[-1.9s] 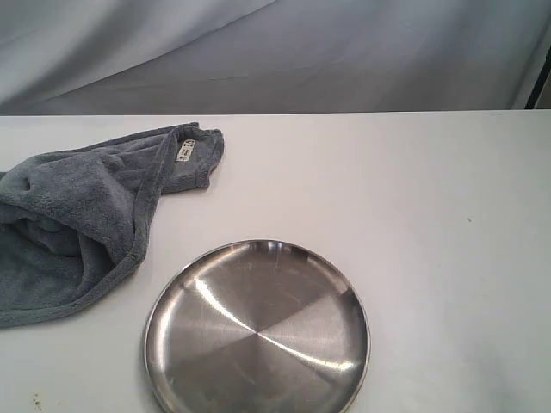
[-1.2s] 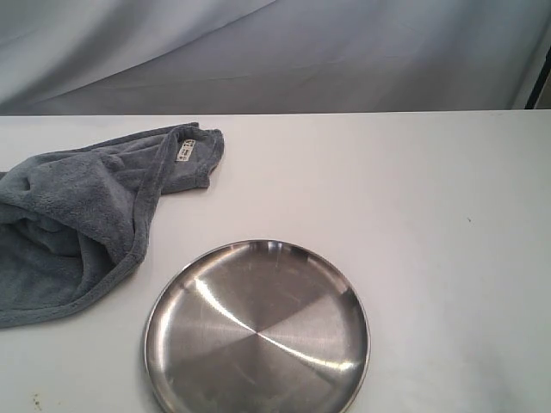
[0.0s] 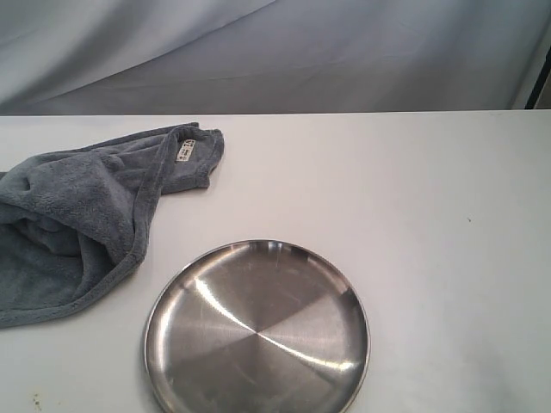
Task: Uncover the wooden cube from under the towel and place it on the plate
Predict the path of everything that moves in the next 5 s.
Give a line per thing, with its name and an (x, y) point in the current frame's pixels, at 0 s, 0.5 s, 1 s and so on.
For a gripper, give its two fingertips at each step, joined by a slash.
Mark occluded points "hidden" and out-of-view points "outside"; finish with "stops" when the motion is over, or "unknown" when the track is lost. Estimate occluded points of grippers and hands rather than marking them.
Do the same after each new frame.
robot's left gripper: outside outside outside outside outside outside (2, 204)/(3, 204) (35, 226)/(35, 226) (136, 175)/(137, 175) (72, 100)/(73, 101) outside

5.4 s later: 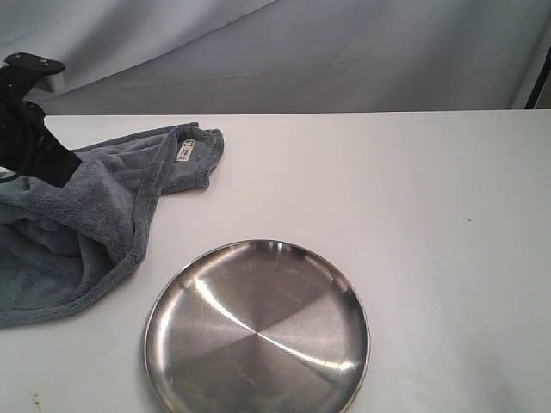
grey towel: (84, 219) (84, 219) (84, 219) (84, 220) (83, 220) (78, 212) (71, 180) (64, 148) (60, 149) (53, 211) (33, 305)
robot's left gripper: (65, 179)/(66, 180) (41, 177)/(68, 189) (4, 194)/(61, 226) (10, 177)/(74, 201) (24, 199)/(86, 219) (46, 210)/(63, 214) (24, 188)/(30, 190) outside outside outside outside

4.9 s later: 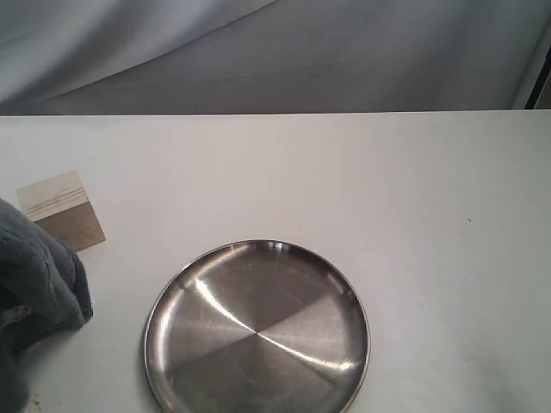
grey towel: (26, 297) (55, 327) (68, 337) (73, 336) (74, 336) (76, 336) (71, 335) stops
robot's left gripper: outside outside outside (1, 323)/(7, 325) outside/(29, 330) outside/(38, 340) outside outside outside outside outside

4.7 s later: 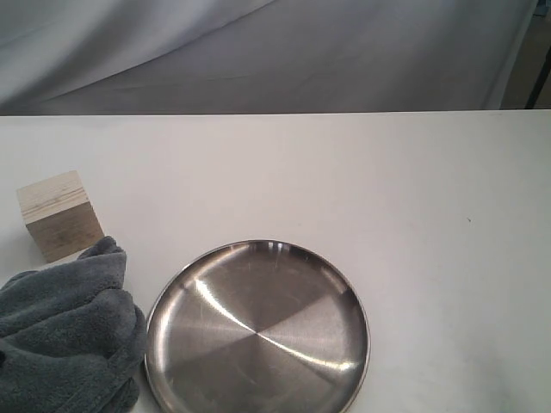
robot's left gripper: outside outside/(6, 340) outside outside outside outside outside/(58, 177) (35, 188)/(105, 166) outside/(61, 145) (12, 212)/(89, 178) (19, 214)/(93, 180)

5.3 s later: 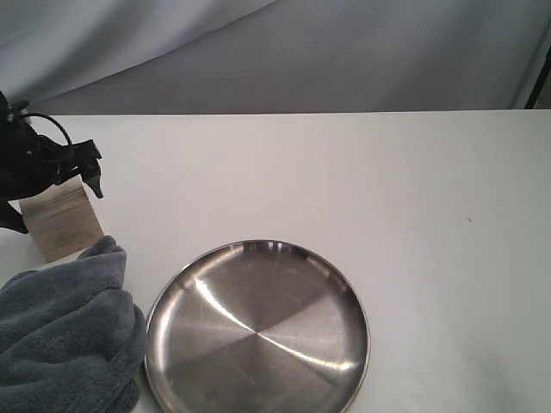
wooden cube: (61, 216) (58, 204) (47, 169) (119, 166) (243, 259) (244, 306) (244, 308) stops
robot's left gripper: (28, 226)/(100, 194) (39, 226)/(99, 200) (17, 173)/(81, 174) (102, 150)/(143, 182) (237, 245)/(271, 299) (235, 284)/(268, 334) (222, 293)/(257, 356) (196, 183)/(255, 243) outside/(76, 123) outside outside

